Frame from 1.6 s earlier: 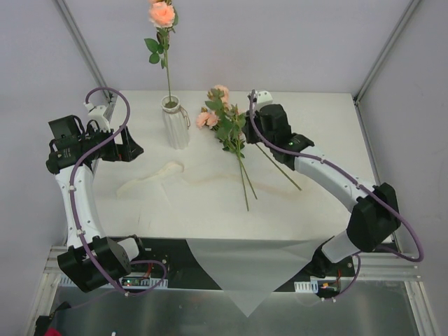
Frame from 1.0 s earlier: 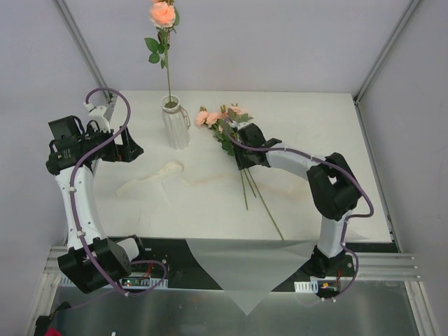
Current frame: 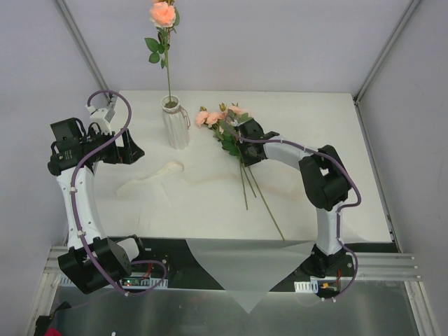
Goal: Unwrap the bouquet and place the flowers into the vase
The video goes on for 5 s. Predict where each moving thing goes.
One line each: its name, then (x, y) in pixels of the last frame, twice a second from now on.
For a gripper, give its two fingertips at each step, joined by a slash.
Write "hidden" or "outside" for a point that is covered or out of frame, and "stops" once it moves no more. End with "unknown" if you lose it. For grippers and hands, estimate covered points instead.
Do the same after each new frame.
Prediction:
peach rose stem with several blooms: (248, 157) (247, 115) (241, 66) (211, 43) (187, 28) (189, 30) (192, 32) (191, 34) (186, 45) (181, 61) (179, 76)
robot's right gripper: (245, 164)/(248, 163) (247, 154)/(248, 154) (238, 86)/(238, 86) (182, 23)/(183, 23) (181, 24)/(181, 24) (184, 31)/(184, 30) (189, 21)/(189, 21) (189, 20)/(189, 20) (173, 59)/(175, 57) (186, 109)/(204, 100) (237, 141)/(257, 137)

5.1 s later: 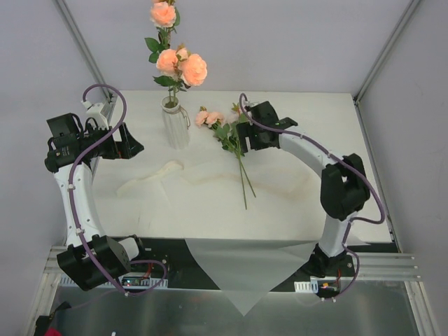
pale pink rose stem: (239, 146) (239, 146) (239, 146) (240, 146) (241, 146) (240, 145) (243, 143) (248, 141) (254, 142) (259, 147) (258, 148)
robot's right gripper: (242, 150)/(262, 145) (240, 148)/(252, 145) (236, 142)/(246, 141) (239, 142)/(244, 142) (244, 121)/(250, 121) (237, 136)/(243, 135) (239, 136)/(245, 135) (242, 136)/(243, 136) (263, 121)/(264, 121) (256, 141)/(269, 139) (252, 151)/(268, 148)

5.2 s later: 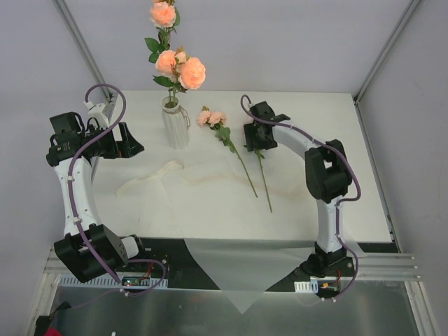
peach rose stem with several blooms: (178, 82) (178, 82) (178, 82) (178, 82) (171, 85) (163, 88) (161, 89) (165, 88) (169, 83) (173, 82) (176, 82)
pale pink rose stem: (258, 148) (259, 147) (261, 115) (229, 46) (204, 37) (180, 40) (168, 41) (171, 39) (181, 35) (190, 34) (187, 44)
robot's left gripper: (122, 146)/(142, 146) (121, 146)/(142, 146) (122, 149)/(142, 148) (120, 142)/(140, 140) (111, 141)/(131, 136) (105, 145)/(125, 139) stops
robot's right gripper: (251, 151)/(266, 148) (256, 150)/(258, 150) (258, 116)/(258, 116) (216, 48)/(216, 47) (157, 86)/(157, 85) (157, 55)/(157, 54) (162, 53)/(162, 53) (163, 54)/(163, 53) (170, 47)/(171, 47) (177, 44)/(177, 44) (176, 68)/(176, 68)

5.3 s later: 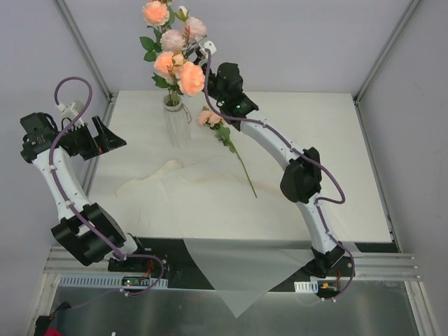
peach rose stem with several blooms: (178, 83) (180, 82) (182, 81) (183, 80) (183, 80) (183, 80) (183, 80) (183, 80) (183, 80) (187, 71) (189, 61)
pale pink rose stem: (182, 52) (183, 61) (185, 70) (186, 76) stops
peach rose stem with two blooms: (225, 140) (225, 140) (225, 140) (225, 140) (226, 139) (229, 139) (259, 76) (186, 54) (108, 58) (121, 47) (137, 37)
robot's right gripper: (167, 76)/(174, 70) (190, 98)/(207, 88) (227, 133)/(245, 128) (231, 147)/(242, 142) (233, 150)/(242, 146) (237, 145)/(237, 145) (263, 93)/(264, 93) (223, 56)/(224, 56) (134, 84)/(134, 84) (143, 55)/(144, 55) (154, 47)/(154, 47)

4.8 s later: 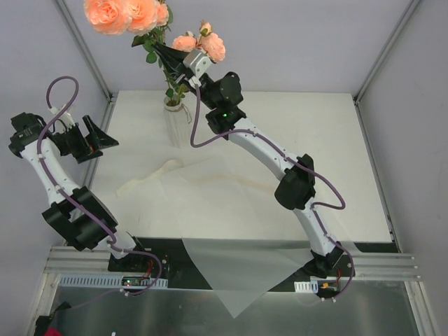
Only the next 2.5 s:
peach rose stem with several blooms: (192, 64) (184, 57) (195, 60) (197, 63) (196, 70) (196, 70)
peach rose stem with two blooms: (138, 34) (136, 44) (144, 61) (154, 86) (163, 103) (166, 104)
robot's left gripper: (101, 152)/(117, 141) (101, 150)/(116, 140) (102, 150)/(117, 141) (102, 150)/(118, 142) (103, 150)/(119, 142) (114, 159)/(129, 152)
robot's right gripper: (153, 43)/(153, 43) (153, 57)/(154, 57) (159, 78)/(159, 77) (154, 87)/(169, 77) (180, 117)/(205, 104) (223, 147)/(248, 136)

